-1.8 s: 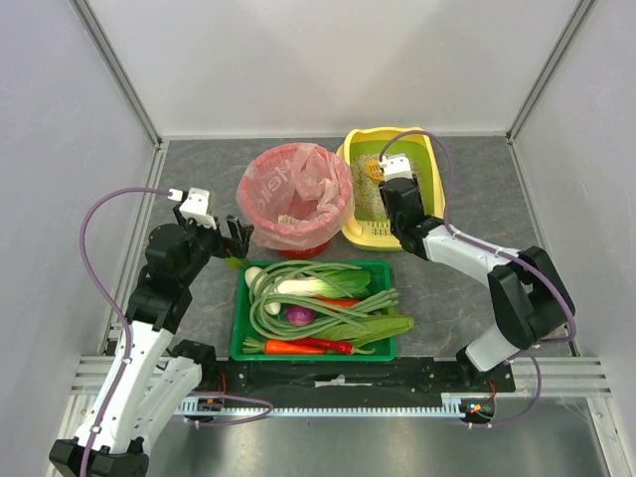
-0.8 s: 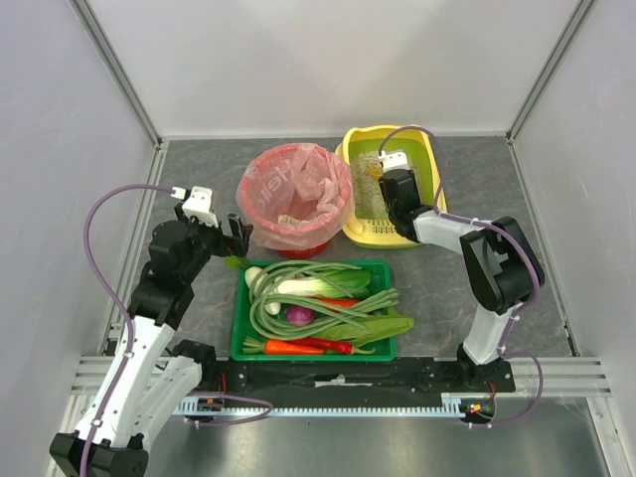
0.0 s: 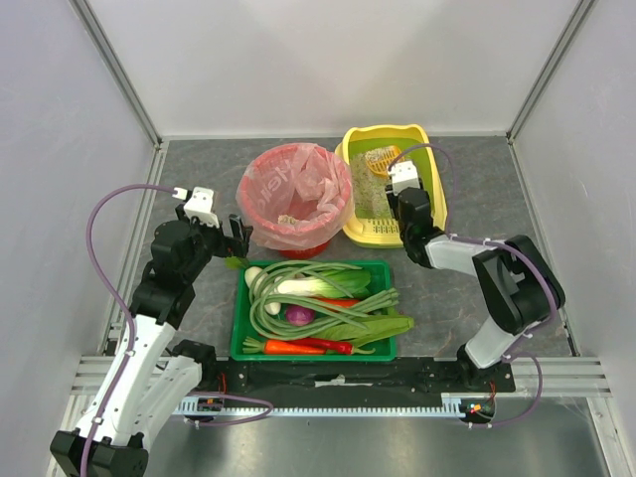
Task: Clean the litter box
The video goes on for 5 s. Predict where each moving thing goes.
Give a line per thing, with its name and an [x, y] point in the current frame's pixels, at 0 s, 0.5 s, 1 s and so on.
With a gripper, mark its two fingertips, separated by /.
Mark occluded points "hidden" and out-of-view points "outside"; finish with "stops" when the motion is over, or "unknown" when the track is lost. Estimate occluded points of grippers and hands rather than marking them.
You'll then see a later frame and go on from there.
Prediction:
orange slotted litter scoop: [386, 166] [391, 152] [394, 167] [390, 176] [389, 179] [390, 177] [385, 176] [397, 156] [395, 164] [385, 164] [342, 153]
small beige litter clump: [378, 157] [382, 152] [384, 167] [382, 176] [380, 179] [381, 177] [375, 175] [386, 157] [383, 165] [372, 166] [329, 159]
robot's left gripper: [217, 219]/[250, 226] [217, 219]/[251, 226] [218, 219]/[251, 226] [217, 219]/[250, 226] [216, 219]/[250, 226] [212, 219]/[245, 226] [198, 216]/[234, 222] stops
robot's right gripper: [399, 195]/[414, 192] [405, 191]/[420, 188] [406, 202]/[422, 199] [401, 208]/[416, 204] [404, 211]/[419, 208] [406, 209]/[421, 206] [401, 207]/[416, 203] [417, 191]/[434, 185] [411, 203]/[426, 197] [421, 198]/[437, 193] [384, 188]/[398, 176]

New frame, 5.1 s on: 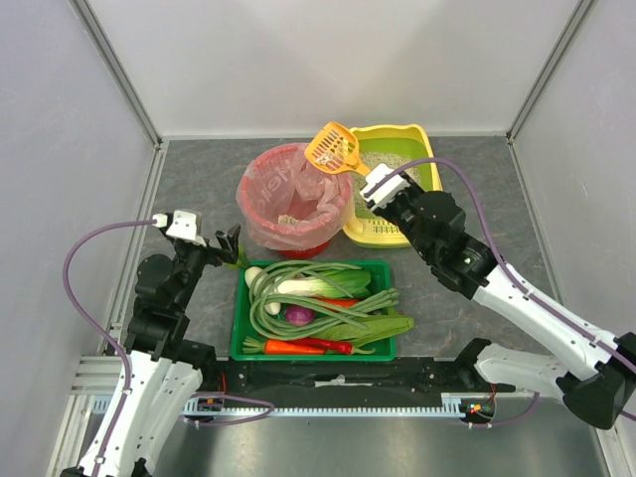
orange slotted litter scoop: [338, 152] [303, 181] [313, 188] [311, 185] [310, 182] [345, 136] [391, 126] [387, 154] [388, 169] [385, 180] [382, 179]
small beige litter clump: [324, 158] [291, 192] [301, 198] [299, 191] [289, 212] [286, 220] stops
robot's right gripper: [377, 186]/[391, 173] [341, 203]/[349, 186] [338, 210]/[341, 194] [336, 209]/[337, 194] [336, 205]/[336, 191] [357, 181]/[370, 167] [413, 166]/[431, 160] [401, 189]/[418, 186] [401, 203]/[416, 202] [395, 206]/[410, 205] [393, 203]/[407, 202]

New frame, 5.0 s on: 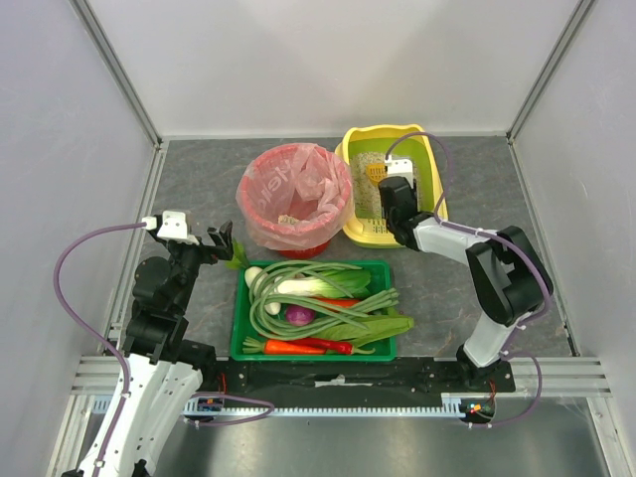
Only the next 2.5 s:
robot's right gripper: [393, 202]/[407, 201] [392, 203]/[407, 202] [387, 204]/[406, 201] [387, 185]/[407, 183] [425, 177]/[454, 176] [442, 188]/[475, 186]

